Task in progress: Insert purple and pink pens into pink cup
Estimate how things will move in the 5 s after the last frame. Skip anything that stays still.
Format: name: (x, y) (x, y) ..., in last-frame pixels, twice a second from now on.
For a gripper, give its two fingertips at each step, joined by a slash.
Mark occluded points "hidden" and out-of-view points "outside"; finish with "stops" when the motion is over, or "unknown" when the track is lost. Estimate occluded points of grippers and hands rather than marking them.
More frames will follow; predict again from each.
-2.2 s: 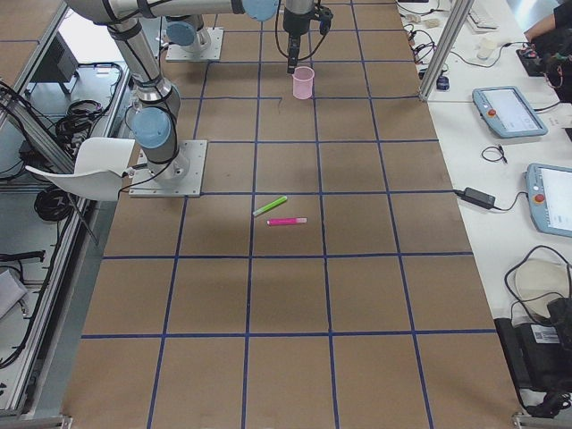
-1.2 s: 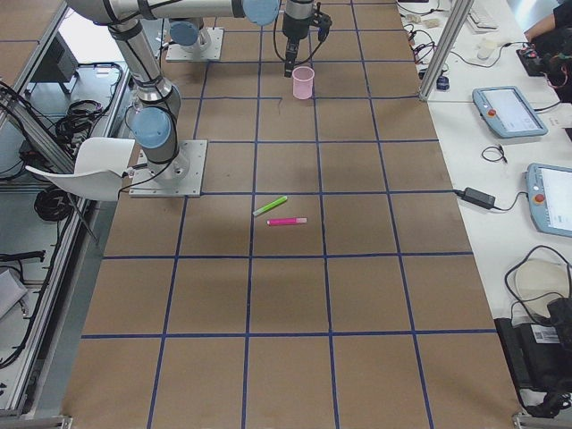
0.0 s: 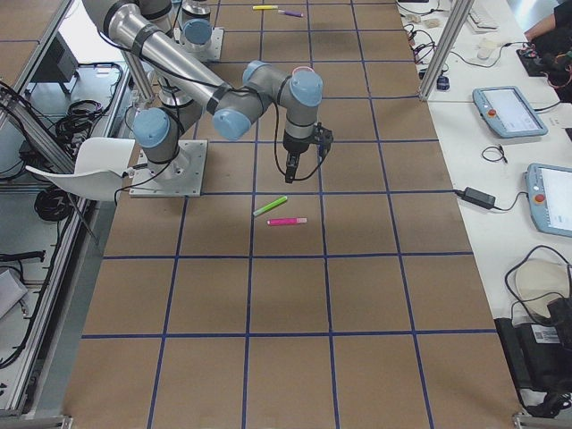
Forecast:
pink pen: (287, 221) (287, 221) (287, 221) (287, 221) (287, 221) (287, 221) (291, 213) (297, 202) (314, 141) (316, 93) hidden
robot's left gripper: outside outside/(299, 8) (299, 3)/(295, 13) (301, 6)/(298, 16) (302, 9)/(298, 18) (302, 12)/(299, 20) (301, 11)/(298, 19) (299, 10)/(295, 19) (298, 12)/(295, 18) (299, 14)/(298, 15) (304, 11)/(303, 12)
robot's right gripper: (293, 162)/(289, 183) (293, 199)/(289, 222) (286, 208)/(281, 229) (282, 210)/(277, 227) (280, 213)/(277, 227) (280, 217)/(278, 224) (279, 219)/(278, 222) (292, 192)/(291, 196) (309, 117)/(308, 121) (308, 56)/(305, 59) (299, 37)/(295, 39)

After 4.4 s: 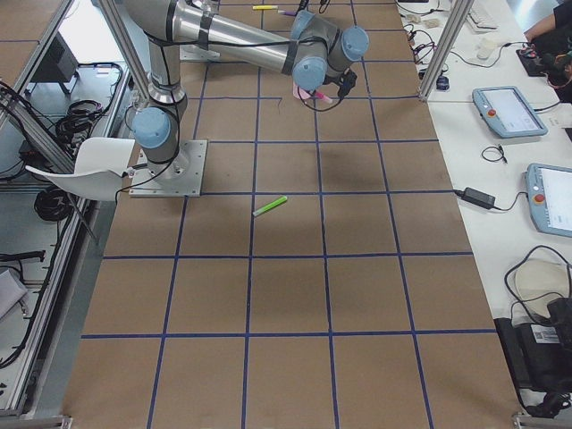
pink pen: (316, 93) hidden hidden hidden hidden (293, 56) hidden hidden (302, 81) stops
purple pen: (290, 13) (296, 10) (300, 7) (301, 6) (301, 5) (303, 4) (306, 3) hidden hidden hidden hidden
robot's left gripper: (298, 14)/(297, 16) (303, 11)/(303, 13) (307, 8)/(306, 9) (307, 4)/(306, 6) (308, 5)/(307, 7) (310, 6)/(309, 7) (313, 3)/(312, 5) (322, 5)/(321, 6) (333, 15)/(332, 17) (327, 29)/(326, 31) (324, 42)/(323, 44)
robot's right gripper: (308, 63)/(305, 66) (300, 38)/(297, 40) (295, 38)/(292, 40) (294, 44)/(291, 46) (293, 47)/(289, 49) (293, 49)/(288, 52) (304, 44)/(287, 52) (321, 45)/(301, 55) (321, 57)/(303, 70) (316, 67)/(310, 84) (316, 64)/(314, 81)

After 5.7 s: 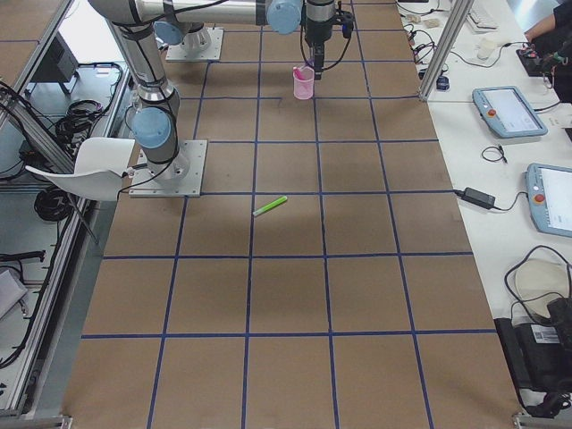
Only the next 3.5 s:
robot's left gripper: (319, 52)/(319, 54) (320, 53)/(319, 55) (322, 52)/(321, 54) (321, 55)/(320, 58) (319, 60)/(318, 62) (319, 56)/(317, 63) (327, 35)/(324, 46) (318, 4)/(317, 15)

